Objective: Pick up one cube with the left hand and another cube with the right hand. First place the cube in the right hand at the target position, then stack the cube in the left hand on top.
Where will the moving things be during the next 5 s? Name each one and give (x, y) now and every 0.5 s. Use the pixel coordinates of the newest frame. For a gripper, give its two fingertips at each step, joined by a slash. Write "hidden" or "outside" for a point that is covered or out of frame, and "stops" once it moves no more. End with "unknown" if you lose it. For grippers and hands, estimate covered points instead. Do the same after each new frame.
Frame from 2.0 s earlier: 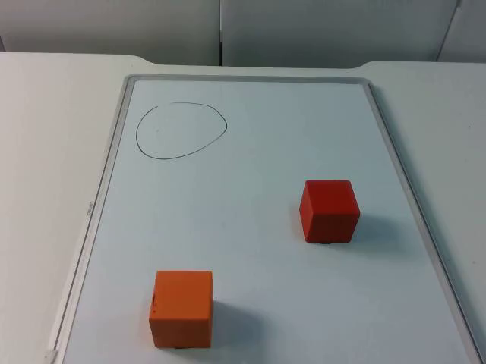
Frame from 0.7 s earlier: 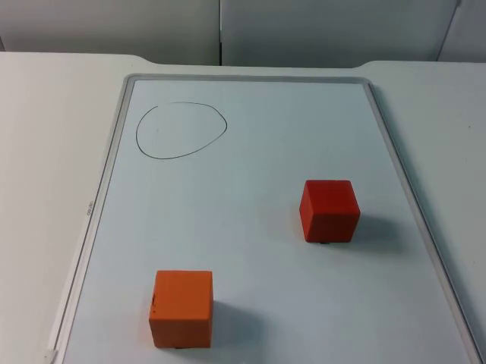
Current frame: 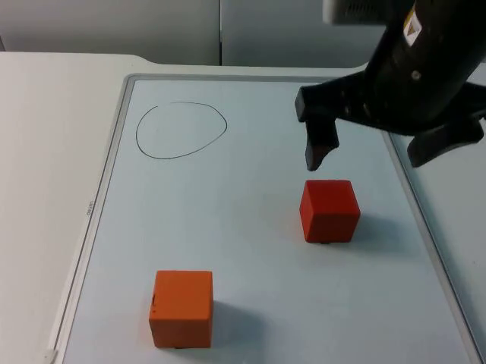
red cube: (330, 211) (330, 211) (330, 211) (343, 181) hidden hidden hidden hidden hidden hidden hidden
right gripper: (311, 167)/(413, 162) (292, 206)/(387, 205) (296, 223)/(361, 222) (317, 194)/(373, 190) outside outside outside outside outside outside outside

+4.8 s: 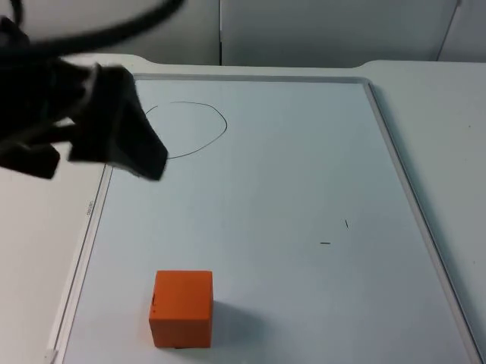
red cube: hidden hidden hidden hidden hidden hidden hidden hidden hidden (251, 27) (192, 65)
orange cube: (181, 309) (181, 309) (181, 309) (181, 309) (175, 287) (162, 175) (115, 66) (15, 2) stops
left gripper: (53, 170)/(160, 171) (111, 258)/(217, 271) (133, 300)/(238, 317) (136, 309)/(230, 324) (143, 288)/(211, 301) (120, 175)/(206, 190) (102, 93)/(202, 108) outside outside outside outside
right gripper: outside outside outside outside outside outside outside outside outside (234, 38)/(262, 17) (178, 77)/(204, 57)

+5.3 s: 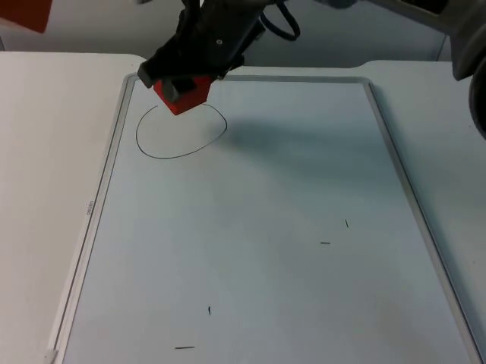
red cube: (183, 86) (183, 97) (184, 109) (183, 116) (180, 116) stops
orange cube: (14, 3) (14, 3) (14, 3) (14, 3) (14, 3) (14, 3) (52, 4) (101, 6) (162, 30) (181, 60) (170, 78)
left gripper: outside outside outside outside outside outside outside (95, 0)/(153, 14) (137, 22)/(189, 39) (158, 54)/(204, 70) (149, 72)/(191, 89)
right gripper: (170, 98)/(194, 79) (171, 110)/(195, 91) (172, 122)/(196, 102) (171, 130)/(198, 109) (167, 130)/(202, 108) (164, 130)/(206, 108) outside outside outside outside outside

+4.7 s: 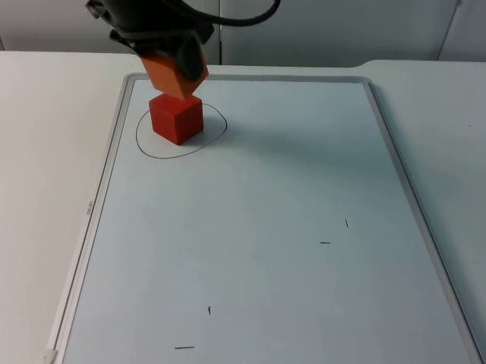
orange cube: (175, 66) (167, 86) (168, 80) (173, 82) (177, 83) stops
left gripper: (152, 60)/(196, 76) (147, 80)/(188, 97) (147, 75)/(188, 92) (148, 79)/(194, 94) (149, 68)/(200, 81) outside outside outside outside outside outside

